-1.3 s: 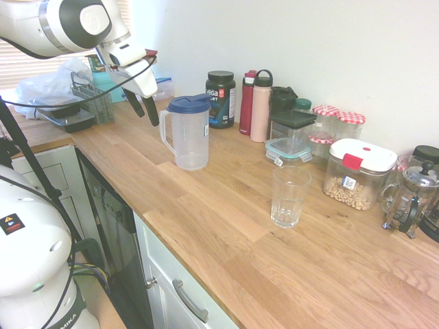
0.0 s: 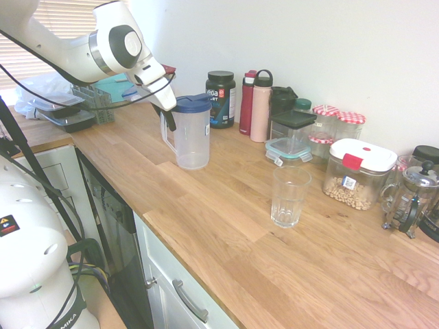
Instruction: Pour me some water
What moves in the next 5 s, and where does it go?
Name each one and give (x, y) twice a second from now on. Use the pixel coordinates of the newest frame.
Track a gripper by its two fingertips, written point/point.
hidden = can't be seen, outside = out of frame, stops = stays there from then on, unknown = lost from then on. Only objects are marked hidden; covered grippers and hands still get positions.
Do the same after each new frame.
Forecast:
clear pitcher with blue lid: (188, 132) (189, 129) (189, 125) (203, 135) (231, 154) (272, 177) (314, 200) (329, 208) (330, 209) (325, 208) (327, 197)
gripper: (173, 125)/(168, 121) (172, 124)/(171, 124) (173, 120)/(172, 119) (188, 123)/(185, 122) (221, 153)/(217, 153) (296, 219)/(291, 218) (344, 200)/(339, 199) (337, 169)/(333, 169) (335, 175)/(331, 176) stops

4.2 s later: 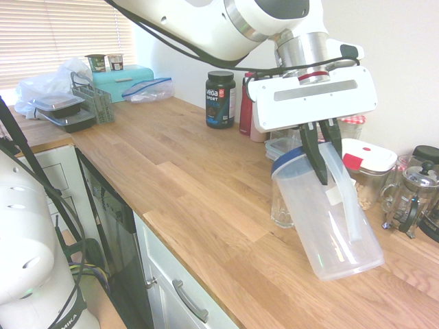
clear pitcher with blue lid: (327, 210) (325, 206) (329, 191) (331, 176) (320, 176) (282, 177) (228, 142) (201, 119) (198, 115) (194, 124) (192, 127)
gripper: (333, 173)/(329, 174) (333, 173)/(329, 173) (338, 178)/(333, 178) (336, 170)/(332, 169) (330, 179)/(326, 178) (260, 188)/(256, 186) (200, 131)/(197, 130) (172, 118)/(170, 117) (185, 109)/(184, 109) (179, 118)/(177, 117) (174, 121)/(172, 121)

